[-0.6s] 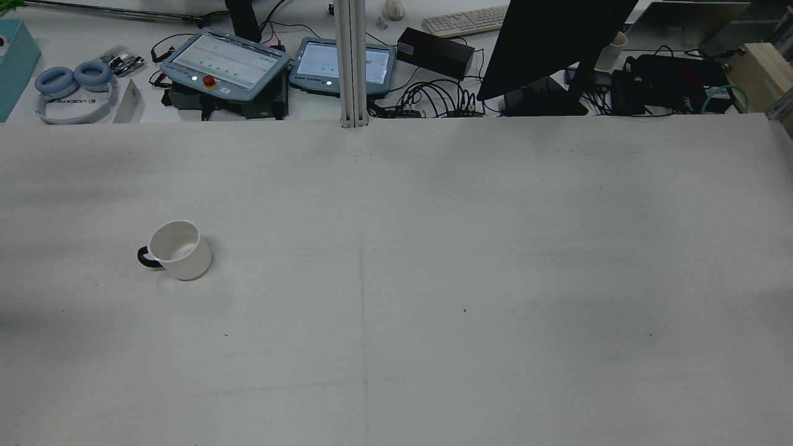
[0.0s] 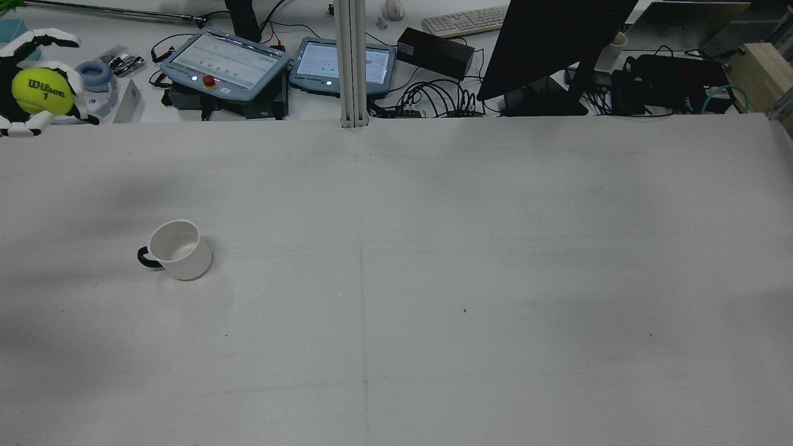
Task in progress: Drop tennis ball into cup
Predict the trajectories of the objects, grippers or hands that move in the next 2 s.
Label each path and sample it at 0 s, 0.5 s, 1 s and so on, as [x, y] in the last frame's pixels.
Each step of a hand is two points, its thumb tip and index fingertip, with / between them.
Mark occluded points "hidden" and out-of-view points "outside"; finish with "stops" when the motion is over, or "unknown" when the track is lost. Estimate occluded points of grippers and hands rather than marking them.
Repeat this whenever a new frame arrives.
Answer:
yellow tennis ball: [43, 92] [85, 133] [127, 174] [162, 216] [182, 247]
black and white robot hand: [51, 115]/[85, 116] [96, 155]/[125, 152] [141, 195]/[164, 187] [156, 209]/[186, 188] [136, 189]/[177, 156]

